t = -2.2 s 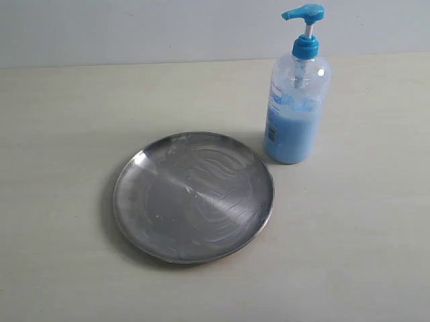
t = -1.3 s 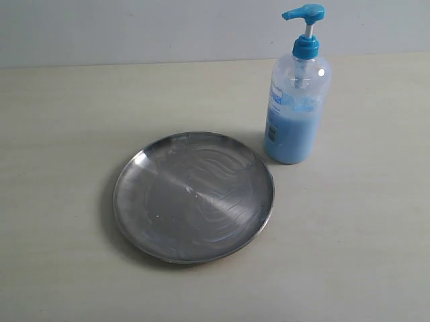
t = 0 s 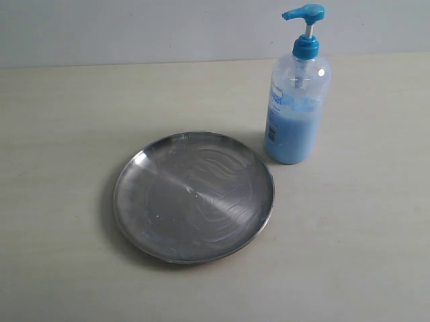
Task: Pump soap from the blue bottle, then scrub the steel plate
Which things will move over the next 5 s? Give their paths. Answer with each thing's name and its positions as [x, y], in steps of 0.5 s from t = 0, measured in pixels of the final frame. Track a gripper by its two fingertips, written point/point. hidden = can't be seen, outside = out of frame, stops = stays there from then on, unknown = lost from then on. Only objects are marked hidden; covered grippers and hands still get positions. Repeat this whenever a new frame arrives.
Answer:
robot's right gripper: outside outside outside outside [398, 74]/[398, 74] [368, 109]/[369, 109] [381, 97]/[381, 97] [350, 120]/[350, 120] [332, 131]/[334, 130] [298, 137]/[358, 118] [289, 125]/[346, 111]

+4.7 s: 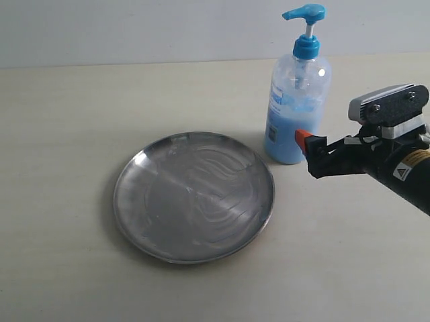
blue soap pump bottle: [296, 99] [296, 99] [296, 99] [296, 99] [296, 99] [293, 96] [278, 95] [268, 93] [264, 93] [259, 94] [256, 94]
robot's right gripper: [295, 135]/[355, 116] [286, 121]/[343, 112] [271, 110]/[323, 98] [261, 106]/[311, 95] [266, 105]/[310, 96] [263, 108]/[306, 87] [249, 109]/[288, 84] [241, 108]/[276, 76] [233, 113]/[267, 82] stops

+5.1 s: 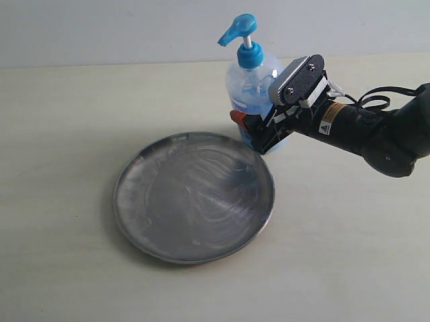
robot's left gripper: outside outside outside outside outside outside outside outside outside outside [27, 73]/[27, 73]

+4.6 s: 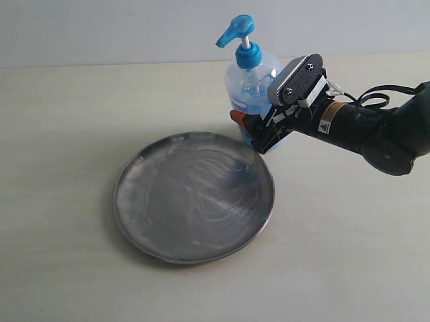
robot's left gripper: outside [38, 69]/[38, 69] [83, 37]/[84, 37] [157, 25]/[158, 25] [207, 2]/[208, 2] outside [239, 6]/[239, 7] [243, 11]/[244, 11] [245, 1]/[246, 1] [246, 16]/[247, 16] [246, 17]/[247, 17]

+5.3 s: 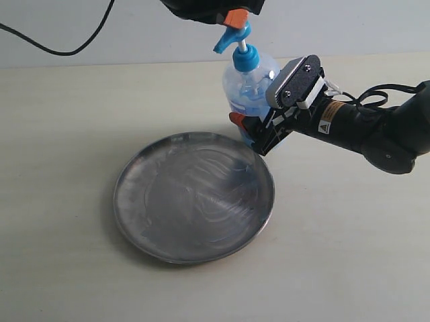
blue soap pump bottle: [254, 95] [254, 96] [254, 96] [255, 96] [256, 96] [255, 97] [253, 97] [252, 97] [250, 97] [256, 93] [265, 87]
round steel plate: [193, 197] [193, 197] [193, 197] [193, 197] [193, 197] [193, 197] [193, 198] [190, 200] [184, 203] stops
robot's left gripper: [246, 18]/[247, 18] [245, 22]/[246, 23] [246, 27]/[246, 27] [248, 30]/[249, 30] [250, 42]/[250, 42] [252, 50]/[253, 50] [245, 31]/[245, 31] outside outside [212, 14]/[212, 14] [193, 20]/[194, 20]
robot's right gripper: [230, 117]/[261, 82] [230, 118]/[259, 82] [230, 118]/[259, 82] [230, 118]/[260, 82] [230, 118]/[260, 82] [231, 116]/[262, 82] [230, 118]/[259, 82] [223, 123]/[251, 85] [225, 119]/[255, 83] [236, 107]/[272, 81] [246, 97]/[285, 82]

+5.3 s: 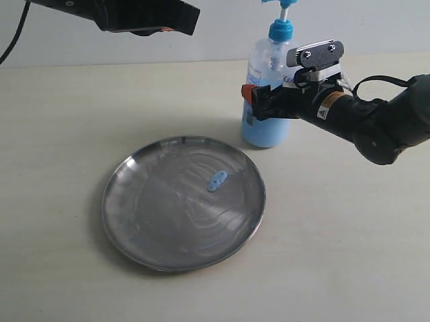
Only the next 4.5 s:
blue soap pump bottle: [270, 84] [265, 87] [266, 87] [267, 89] [265, 91] [267, 91] stops
robot's left gripper: [189, 17]/[190, 17] [189, 16]/[190, 16] [189, 16]/[190, 16] [189, 16]/[190, 16] [187, 12]/[188, 13] [186, 15]/[187, 15] [179, 47]/[180, 47] [167, 95]/[167, 95] [160, 88]/[160, 89] [129, 51]/[130, 51]
robot's right gripper: [244, 90]/[282, 80] [238, 97]/[275, 80] [234, 87]/[278, 65] [237, 86]/[282, 66] [245, 92]/[291, 71] [250, 94]/[297, 72] [254, 105]/[304, 92] [256, 159]/[273, 156] [250, 158]/[250, 158] [370, 98]/[370, 98]

